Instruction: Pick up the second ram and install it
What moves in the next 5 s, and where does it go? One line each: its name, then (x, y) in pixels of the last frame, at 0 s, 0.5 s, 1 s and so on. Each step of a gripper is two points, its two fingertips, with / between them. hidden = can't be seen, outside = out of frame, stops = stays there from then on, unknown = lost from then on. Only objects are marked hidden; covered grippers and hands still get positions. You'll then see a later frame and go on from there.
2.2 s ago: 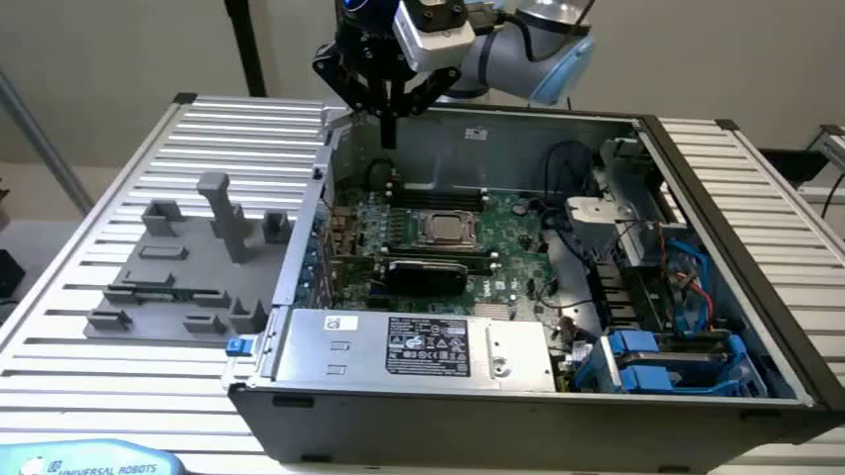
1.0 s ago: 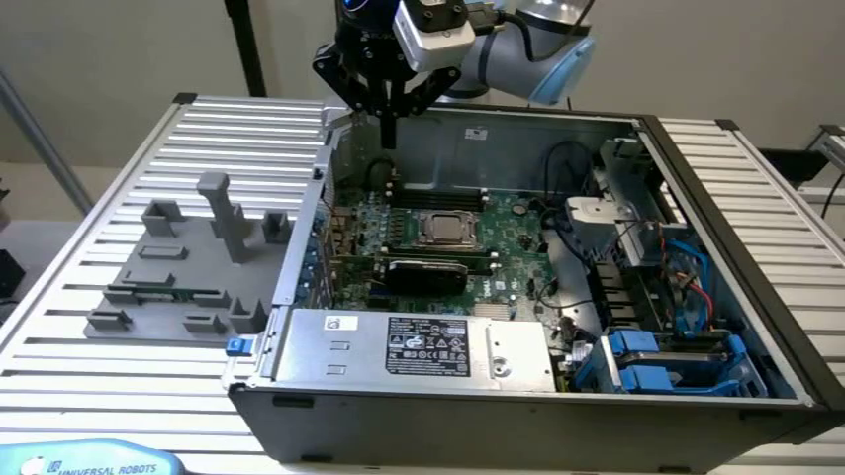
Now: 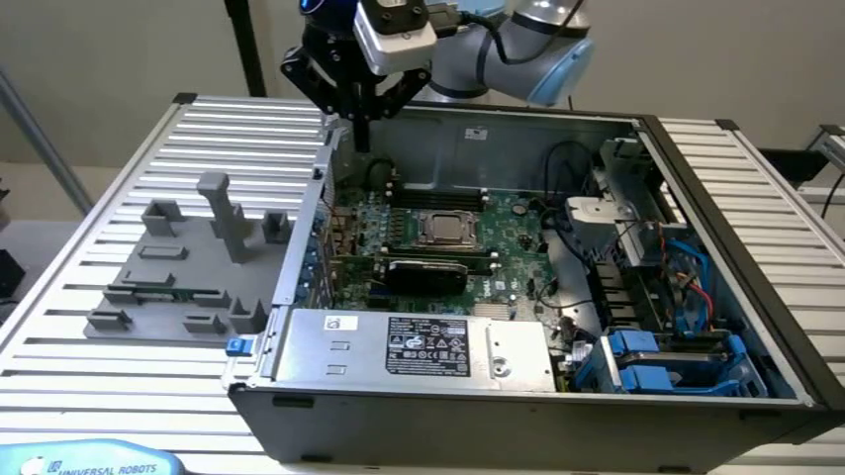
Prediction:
gripper: (364, 148)/(364, 148) (341, 151)/(341, 151) (317, 154)/(316, 154) (293, 155)/(293, 155) (269, 155)/(269, 155) (245, 156)/(245, 156) (222, 157)/(221, 157) (199, 158)/(198, 158) (176, 160)/(176, 160) (154, 163)/(153, 162) (132, 165)/(131, 165)

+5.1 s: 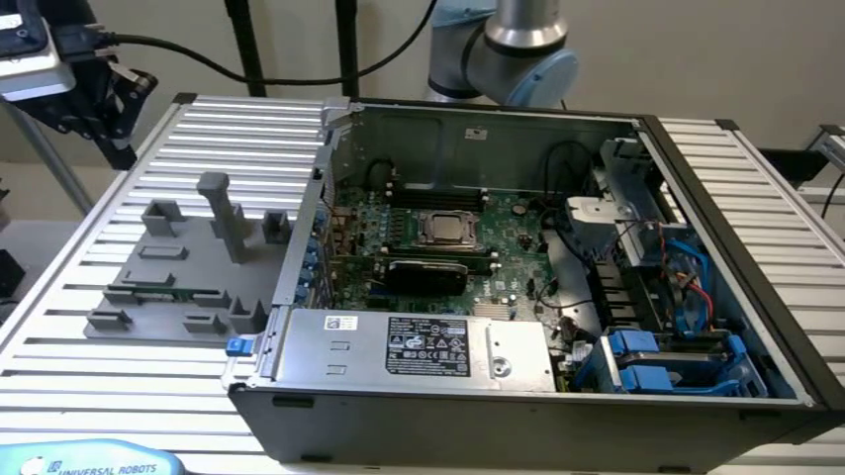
gripper: (128, 166)/(127, 166) (108, 169)/(107, 168) (107, 169)/(106, 169) (107, 169)/(106, 169) (107, 169)/(106, 169) (107, 169)/(106, 169) (108, 171)/(107, 171) (109, 174)/(108, 174) (110, 177)/(109, 177) (111, 180)/(110, 180) (112, 183)/(111, 183)

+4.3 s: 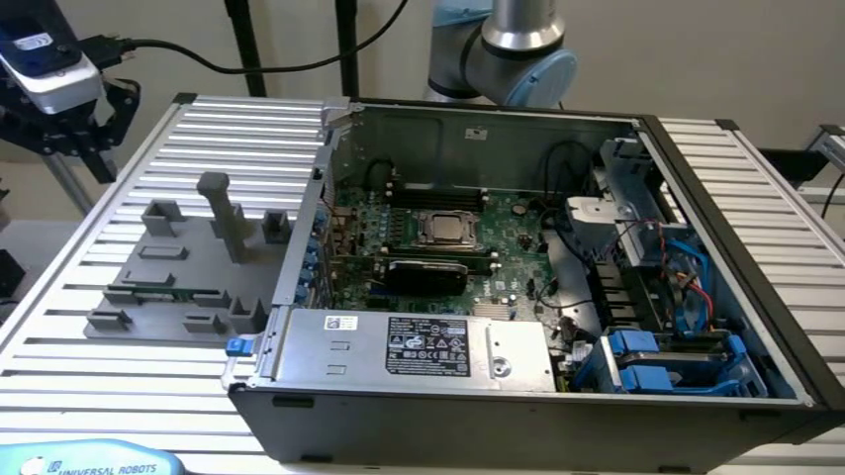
gripper: (110, 178)/(110, 178) (111, 182)/(111, 182) (112, 185)/(112, 185) (113, 188)/(113, 188) (114, 191)/(113, 191) (114, 194)/(113, 194) (114, 197)/(113, 197) (115, 200)/(115, 201) (116, 204)/(116, 204) (118, 207)/(117, 208) (119, 211)/(119, 211)

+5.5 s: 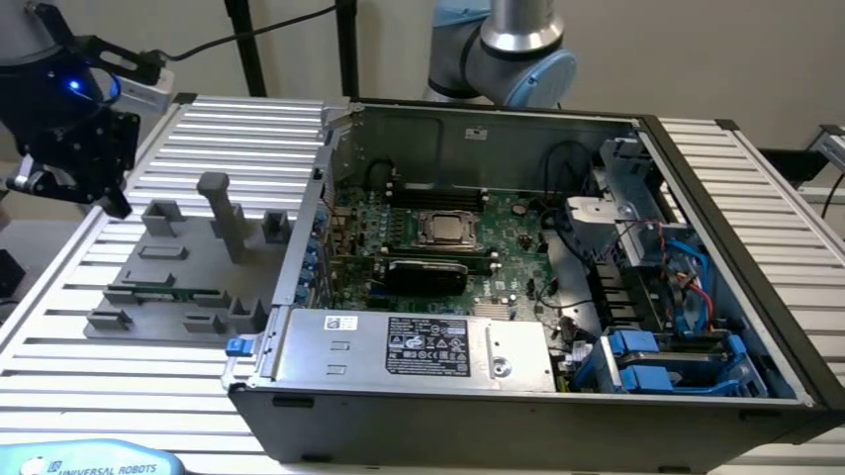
gripper: (121, 215)/(120, 215) (122, 218)/(122, 219) (127, 223)/(127, 224) (136, 229)/(135, 230) (143, 236)/(143, 236) (147, 241)/(146, 242) (154, 240)/(145, 254) (157, 243)/(144, 264) (157, 252)/(144, 273) (159, 260)/(146, 282) (161, 266)/(149, 287)

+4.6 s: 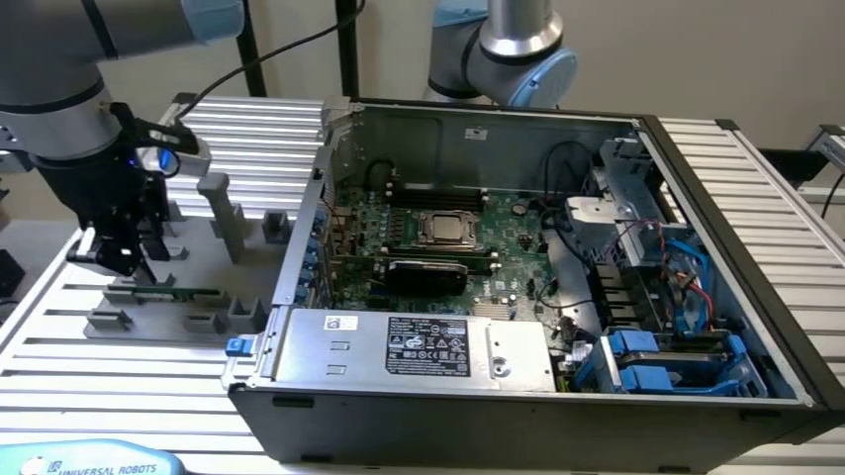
gripper: (159, 261)/(146, 283) (162, 267)/(149, 288) (165, 271)/(152, 293) (167, 276)/(155, 297) (170, 280)/(158, 302) stops

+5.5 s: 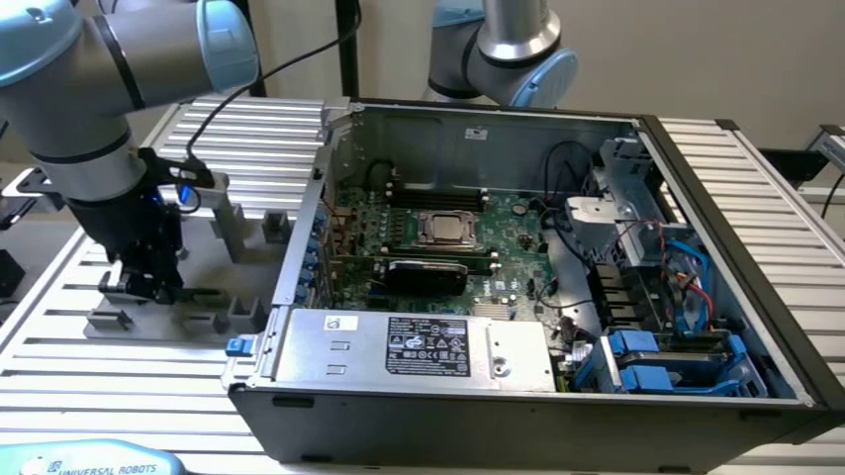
green RAM stick: (164, 294) (164, 294) (164, 294) (164, 294) (164, 293) (165, 292) (165, 292) (165, 292) (163, 288) (159, 281) (153, 271)
gripper: (172, 288)/(165, 303) (172, 288)/(165, 304) (172, 288)/(165, 304) (171, 291)/(167, 301) (170, 294)/(168, 297) (170, 295)/(168, 297) (170, 295)/(168, 297) (170, 295)/(168, 297) (168, 292)/(167, 295) (165, 286)/(163, 288) (158, 275)/(157, 277)

